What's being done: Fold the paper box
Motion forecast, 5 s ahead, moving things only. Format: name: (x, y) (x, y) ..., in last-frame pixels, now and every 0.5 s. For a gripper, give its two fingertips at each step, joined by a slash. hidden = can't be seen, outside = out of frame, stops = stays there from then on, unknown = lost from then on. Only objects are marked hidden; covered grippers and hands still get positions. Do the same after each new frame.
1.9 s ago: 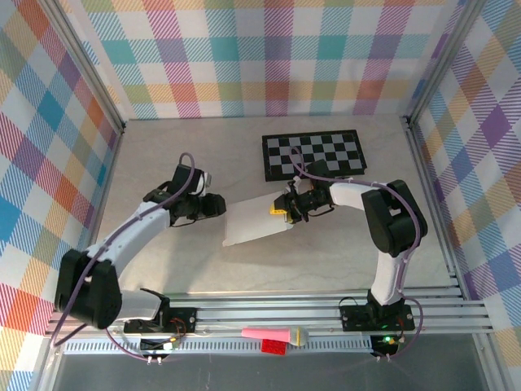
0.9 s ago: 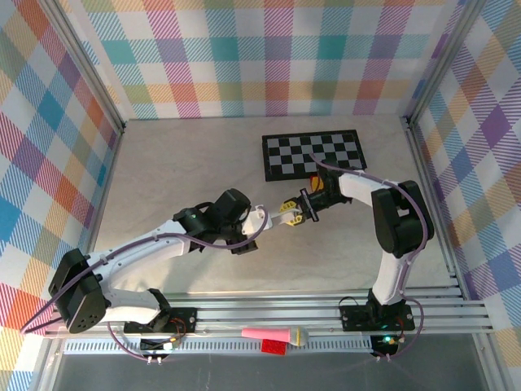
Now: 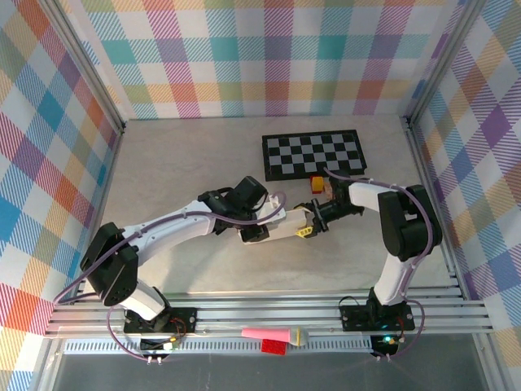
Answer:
robot's right gripper: (290, 219)/(295, 233) (312, 198)/(319, 215) (300, 215)/(308, 226) (298, 210)/(306, 220) (300, 210)/(304, 217) (313, 185)/(321, 187) (301, 203)/(308, 200) (301, 205)/(305, 203) stops

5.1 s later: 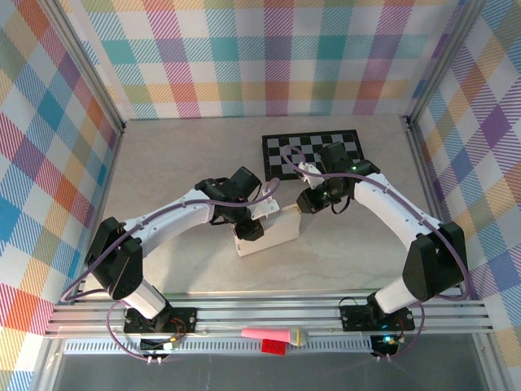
robot's left gripper: (256, 226)/(259, 233) (256, 226)/(259, 233) (256, 226)/(259, 232) (257, 225)/(259, 230) (256, 225)/(259, 230) (251, 219)/(257, 228) (249, 216)/(257, 227) (246, 210)/(256, 220) (216, 216)/(223, 219) (215, 221)/(221, 223) (216, 220)/(224, 223)
robot's right gripper: (299, 208)/(301, 206) (298, 207)/(298, 207) (299, 207)/(299, 207) (298, 205)/(299, 205) (298, 206)/(298, 206) (297, 208)/(297, 208) (294, 211)/(294, 211) stops

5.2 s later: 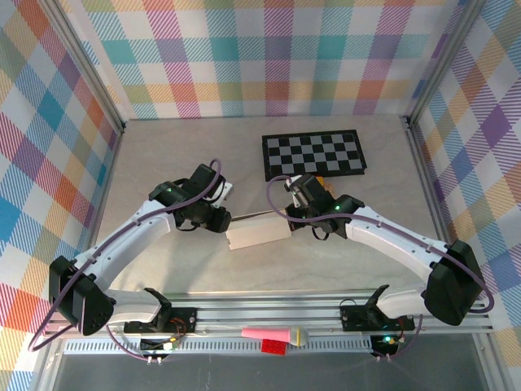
white paper box: (259, 230) (259, 231) (259, 231) (260, 232) (261, 233) (262, 233) (262, 233) (263, 233) (264, 234) (267, 235) (269, 239)
robot's left gripper: (216, 220)/(224, 223) (221, 221)/(221, 221) (224, 221)/(224, 221) (225, 228)/(225, 228) (227, 229)/(227, 229) (229, 232)/(229, 232) (230, 234)/(230, 234) (232, 235)/(232, 235) stops
robot's right gripper: (291, 212)/(291, 212) (291, 212)/(292, 212) (293, 212)/(293, 212) (291, 212)/(292, 212) (292, 211)/(292, 211) (292, 210)/(292, 210) (292, 210)/(292, 210) (292, 210)/(293, 210) (293, 210)/(293, 209) (297, 214)/(298, 214) (300, 226)/(307, 226)

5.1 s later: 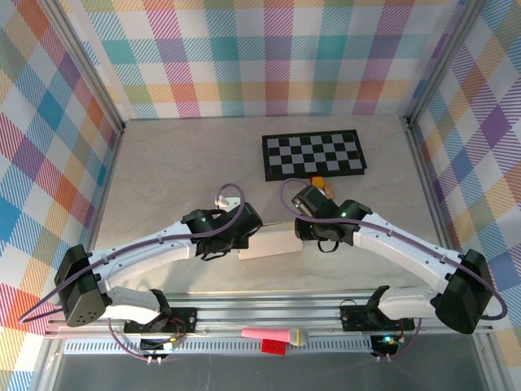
robot's left gripper: (235, 235)/(235, 235) (238, 237)/(238, 237) (238, 238)/(238, 238) (238, 239)/(238, 239) (230, 244)/(243, 244) (222, 241)/(233, 232) (234, 244)/(240, 236) (235, 244)/(240, 238) (235, 240)/(240, 233) (236, 242)/(238, 236) (235, 244)/(237, 239)
robot's right gripper: (300, 228)/(308, 228) (296, 221)/(315, 228) (301, 217)/(311, 235) (302, 221)/(307, 233) stops

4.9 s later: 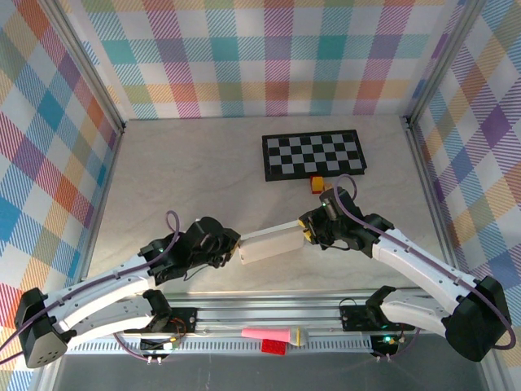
robot's left gripper: (235, 243)/(238, 238) (234, 247)/(237, 241) (235, 245)/(236, 242) (233, 249)/(235, 244) (233, 251)/(235, 246) (233, 249)/(233, 248) (235, 249)/(235, 248) (235, 248)/(235, 248) (237, 247)/(237, 247) stops
robot's right gripper: (300, 223)/(304, 231) (299, 223)/(303, 231) (299, 223)/(303, 231) (298, 224)/(302, 231) (297, 223)/(300, 231) (296, 224)/(300, 231) (303, 226)/(308, 234) (303, 229)/(306, 235) (299, 217)/(309, 233) (280, 212)/(292, 229) (278, 219)/(288, 232)

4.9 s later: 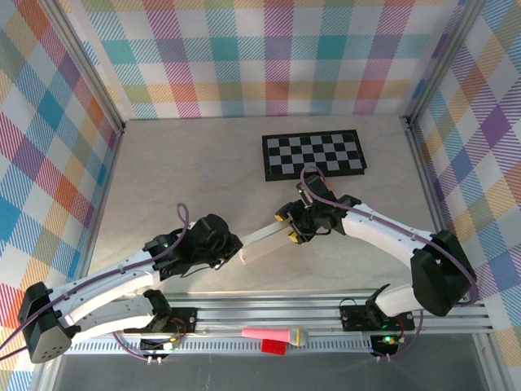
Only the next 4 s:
white paper box: (267, 240) (258, 236) (252, 236) stops
robot's left gripper: (238, 246)/(239, 245) (219, 246)/(228, 240) (210, 243)/(219, 236) (210, 234)/(220, 227) (153, 213)/(182, 197) (143, 225)/(171, 216) (157, 198)/(183, 192) (161, 194)/(188, 189) (163, 193)/(190, 190)
robot's right gripper: (279, 219)/(289, 233) (275, 220)/(281, 230) (270, 219)/(283, 230) (293, 207)/(318, 218) (342, 195)/(374, 199) (350, 207)/(378, 210) (351, 189)/(378, 192) stops

